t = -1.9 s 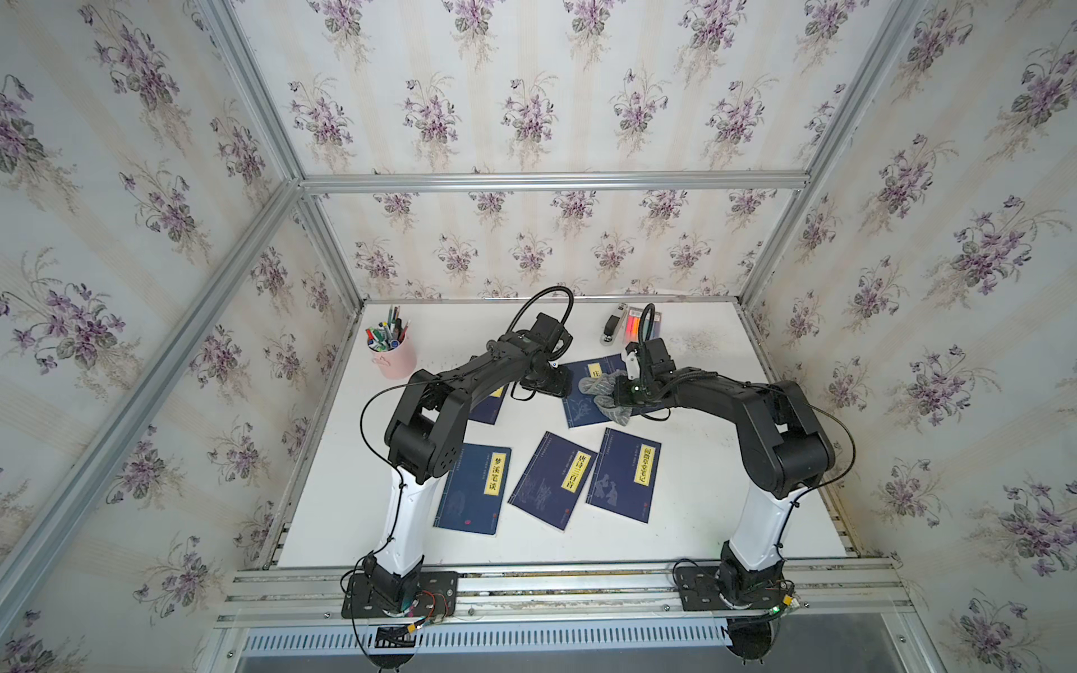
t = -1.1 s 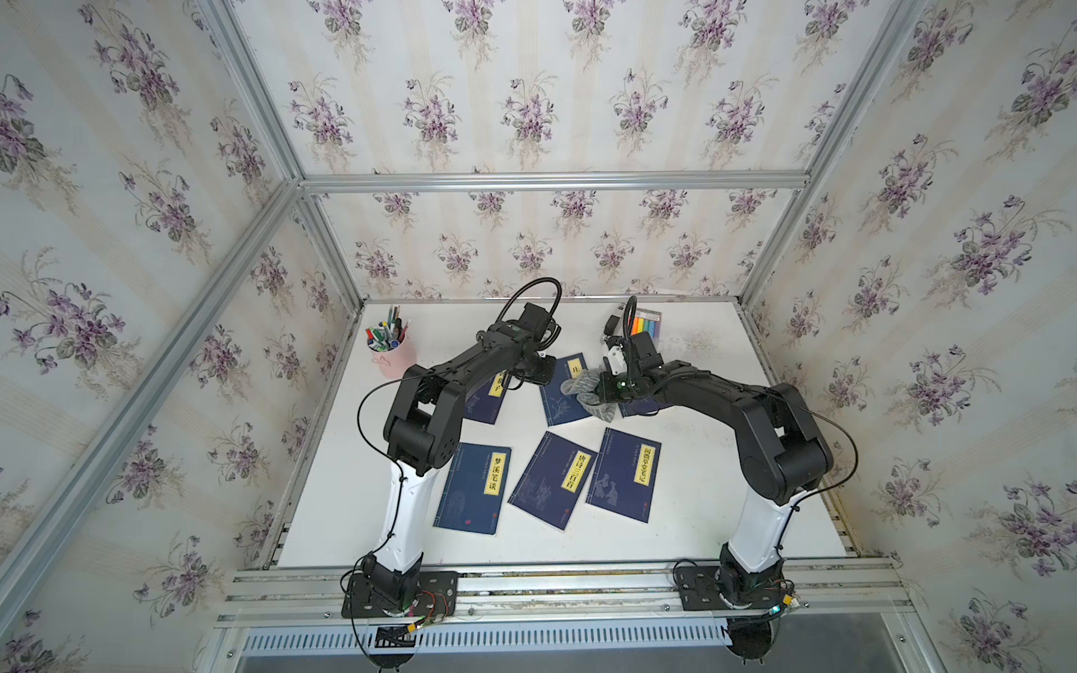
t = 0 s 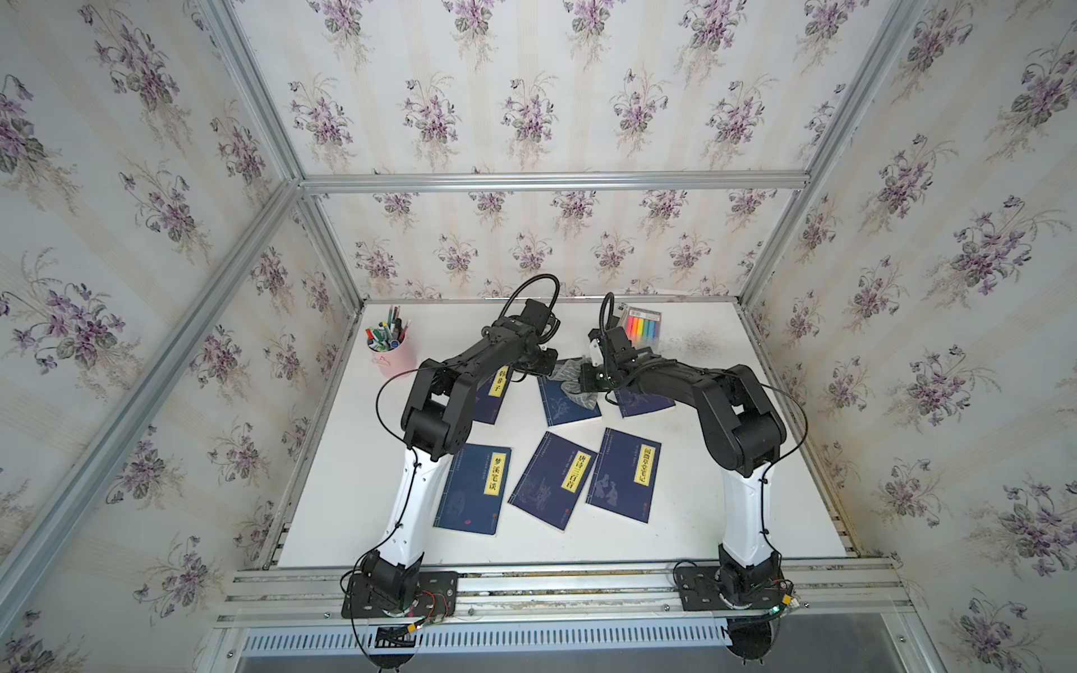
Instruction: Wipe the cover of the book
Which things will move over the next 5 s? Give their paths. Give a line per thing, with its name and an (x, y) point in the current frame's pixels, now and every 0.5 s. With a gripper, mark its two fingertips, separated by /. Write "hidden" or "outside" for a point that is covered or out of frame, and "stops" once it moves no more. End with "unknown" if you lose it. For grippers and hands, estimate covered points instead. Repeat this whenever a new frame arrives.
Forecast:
grey cloth: (576, 380) (573, 387) (569, 377) (571, 382) (571, 380) (569, 375) (558, 395) (555, 384) (558, 398) (550, 392) (549, 400)
robot's right gripper: (581, 382)/(582, 382) (584, 394)/(585, 394) (576, 383)/(577, 383) (575, 376)/(576, 376) (585, 389)/(586, 389) (575, 374)/(576, 374) (569, 403)/(569, 402) (562, 375)/(563, 375) (568, 401)/(569, 401) (556, 385)/(557, 384) (561, 407)/(562, 406)

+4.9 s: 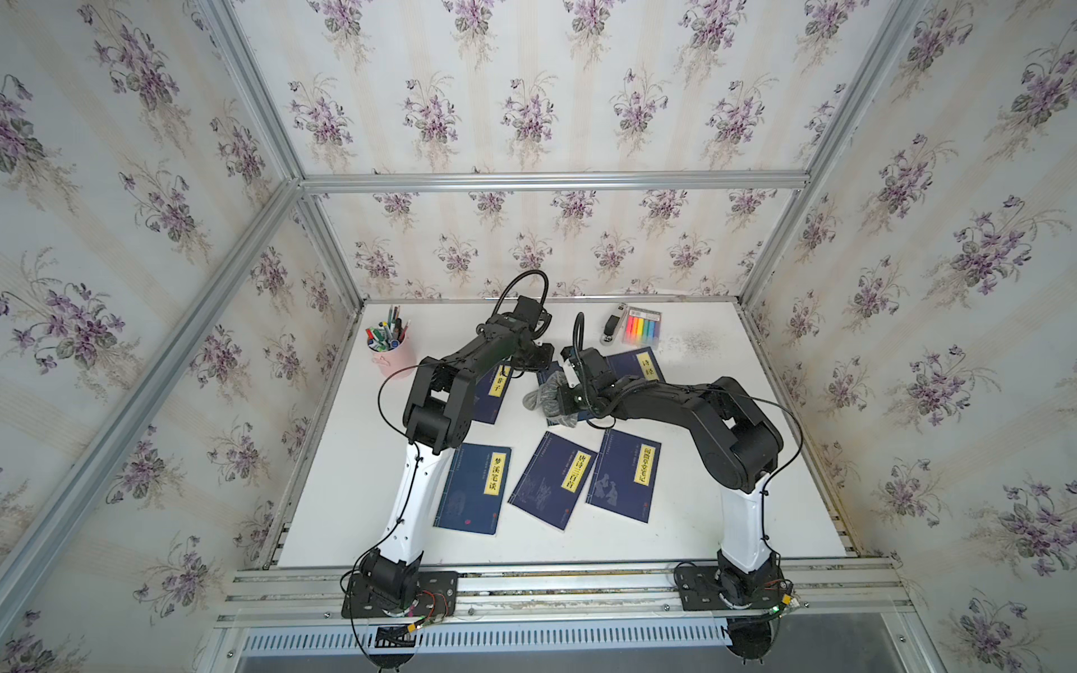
grey cloth: (550, 400) (542, 397) (549, 400) (549, 391) (558, 400) (565, 388) (574, 381) (591, 394) (584, 365) (567, 377) (554, 387)
robot's right gripper: (561, 403)/(561, 402) (550, 395)/(551, 395) (560, 407)/(560, 407) (555, 396)/(555, 396) (566, 398)/(567, 398) (576, 385)/(577, 385) (585, 381)/(586, 381) (597, 394)/(598, 394) (594, 362)/(595, 362) (576, 373)/(577, 373) (564, 391)/(565, 391)

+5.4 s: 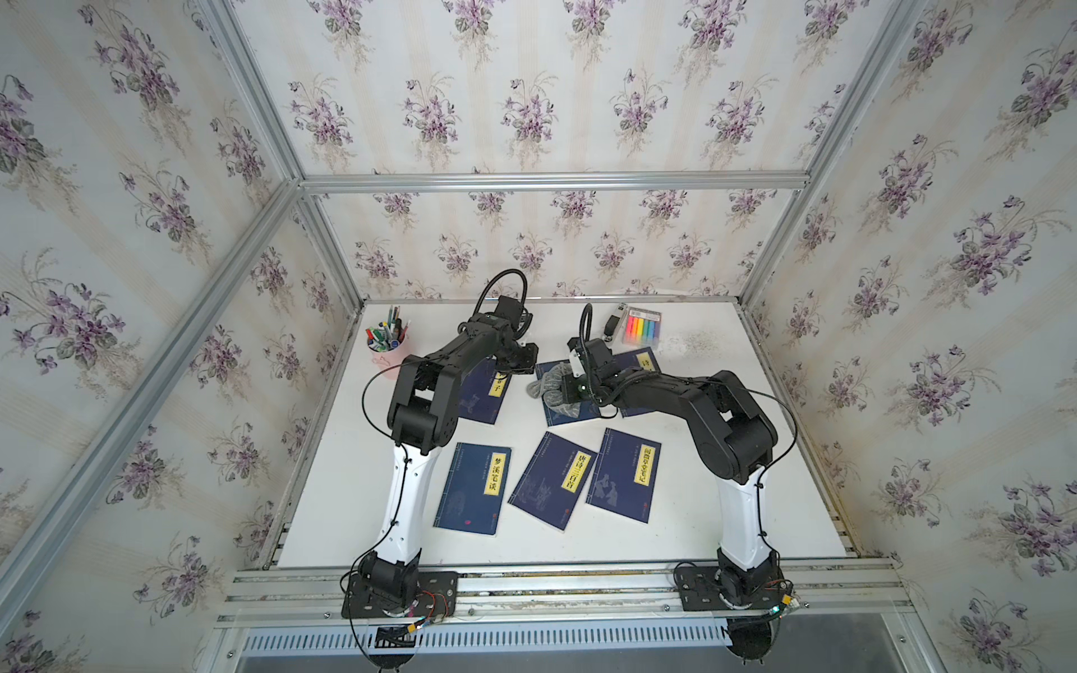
grey cloth: (555, 389) (547, 380) (543, 371) (540, 372) (544, 399) (547, 407) (555, 403) (564, 398) (588, 382) stops
robot's right gripper: (564, 394)/(565, 394) (553, 381)/(554, 381) (542, 371)/(542, 371) (542, 374)/(543, 374) (551, 402)/(552, 402) (552, 409)/(553, 409) (546, 378)/(547, 378) (563, 394)/(564, 394) (591, 373)/(592, 373) (608, 380)/(609, 380) (586, 398)/(587, 398)

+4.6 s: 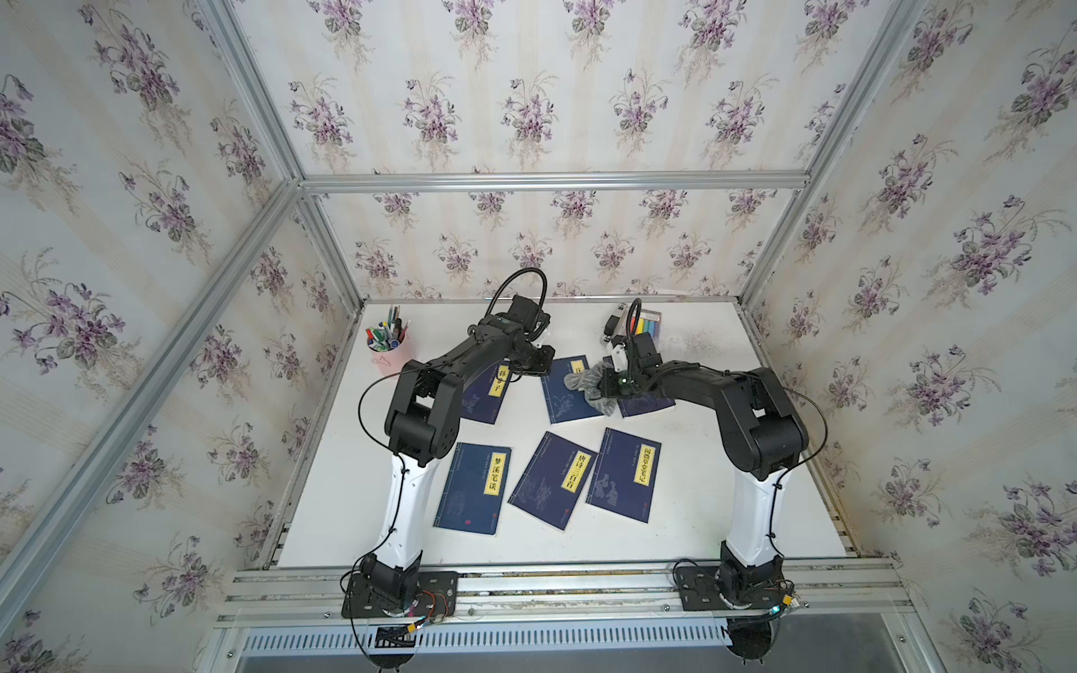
grey cloth: (591, 385) (586, 381) (581, 377) (613, 383) (633, 388) (634, 391) (634, 392) (639, 388) (646, 382) (626, 384) (638, 365)
blue book with yellow label: (570, 389) (561, 390) (552, 392) (552, 392) (547, 391) (534, 389) (508, 392) (494, 394) stops
navy book with yellow label: (481, 392) (481, 392) (481, 392) (481, 392) (480, 392) (476, 391) (455, 395) (441, 397) stops
robot's left gripper: (550, 372)/(550, 372) (550, 381)/(551, 381) (551, 409)/(551, 409) (567, 393)/(572, 394) (563, 385)/(585, 391) (540, 380)/(563, 386) (506, 381)/(529, 385) (504, 384)/(530, 390) (524, 387)/(551, 391) (526, 387)/(552, 392) (550, 383)/(575, 390)
robot's right gripper: (600, 386)/(600, 386) (591, 391)/(592, 391) (585, 376)/(586, 376) (619, 378)/(619, 378) (645, 384)/(645, 384) (644, 388)/(645, 388) (643, 390)/(644, 390) (658, 366)/(659, 367) (657, 380)/(658, 380) (630, 386)/(630, 386) (642, 363)/(643, 363)

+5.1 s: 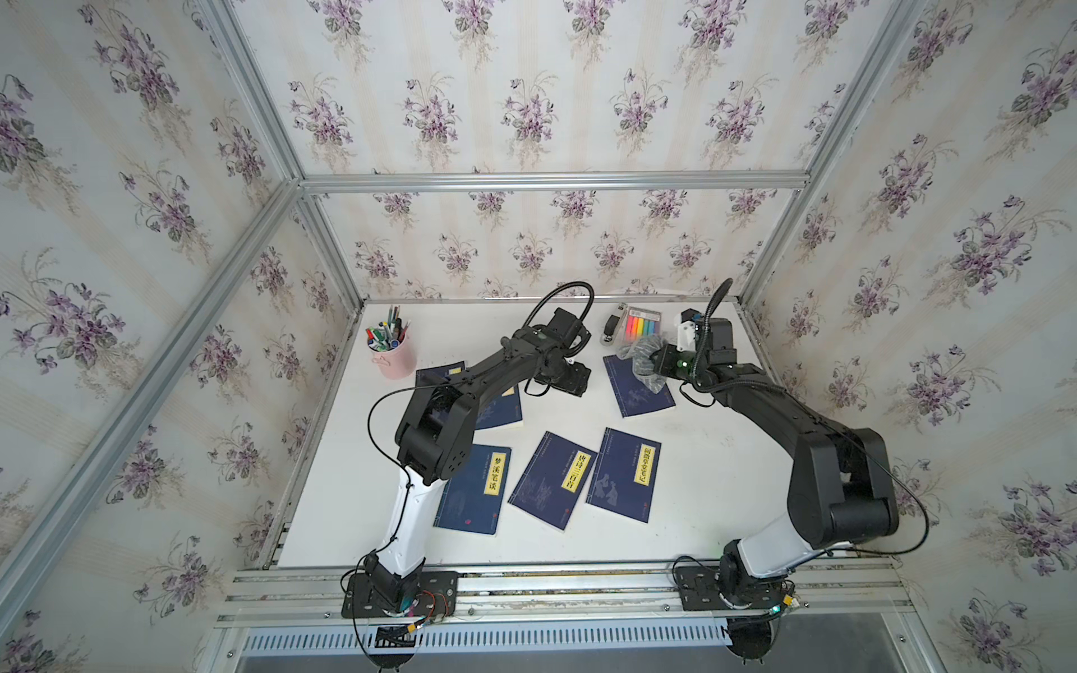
grey cloth: (643, 360) (654, 367) (665, 374) (676, 380) (650, 377) (587, 382) (545, 395) stops
navy book with yellow label: (638, 382) (638, 382) (638, 382) (638, 382) (638, 382) (638, 382) (638, 382) (638, 382) (638, 382) (631, 382) (605, 384)
robot's left gripper: (560, 381)/(585, 389) (608, 380)/(630, 384) (628, 382)/(639, 383) (617, 385)/(627, 386) (594, 390)/(603, 392) (519, 360)/(535, 362) (501, 369)/(518, 370) (504, 372)/(523, 373) (510, 376)/(535, 379) (513, 375)/(538, 377) (535, 385)/(560, 388)
robot's right gripper: (653, 356)/(654, 356) (688, 365)/(689, 365) (693, 368)/(694, 369) (686, 376)/(686, 376) (657, 373)/(658, 373) (594, 378)/(595, 378) (545, 393)/(556, 392) (585, 358)/(602, 359) (654, 372)/(672, 377) (643, 375)/(658, 380) (617, 384)/(628, 386)

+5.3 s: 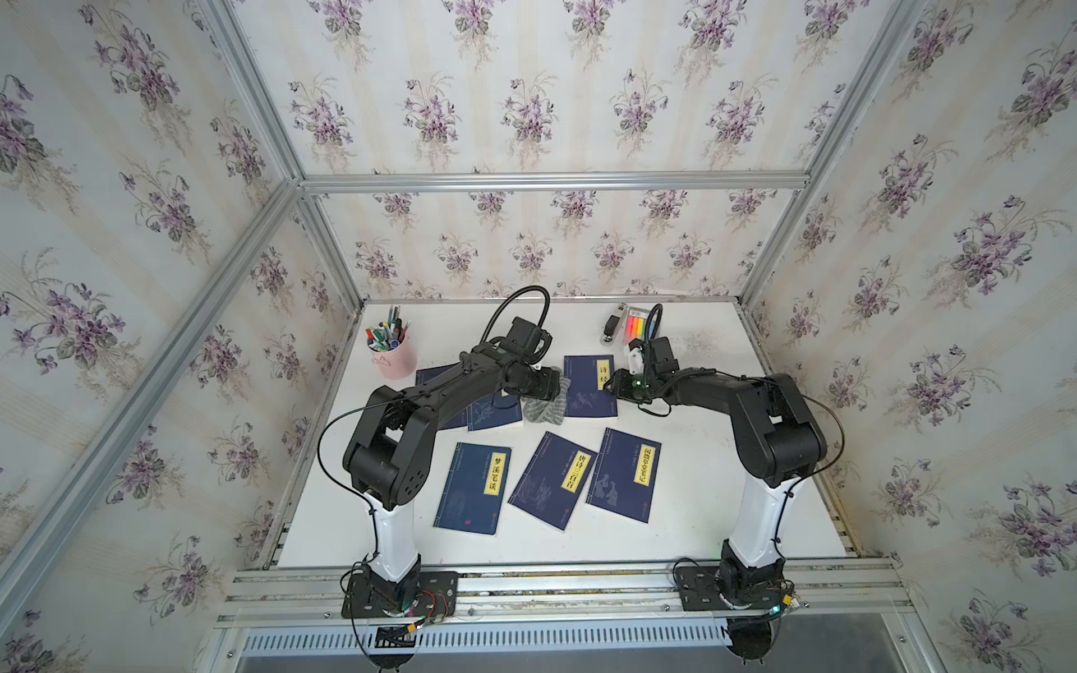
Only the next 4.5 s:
grey cloth: (544, 397) (542, 397) (542, 397) (549, 381) (594, 384) (604, 397) (603, 395) (599, 382) (596, 385) (590, 402)
robot's left gripper: (534, 387)/(558, 391) (496, 379)/(525, 379) (481, 393)/(510, 391) (492, 383)/(519, 382) (537, 376)/(557, 379) (569, 379)/(571, 380) (573, 401)/(573, 401) (573, 403)/(573, 403) (559, 405)/(559, 405) (554, 361)/(554, 361)
robot's right gripper: (605, 387)/(616, 390) (577, 369)/(594, 368) (537, 395)/(553, 390) (551, 383)/(552, 382) (612, 387)/(613, 387) (614, 399)/(615, 399) (612, 395)/(613, 395) (608, 380)/(608, 380) (606, 387)/(607, 387) (599, 400)/(600, 400)

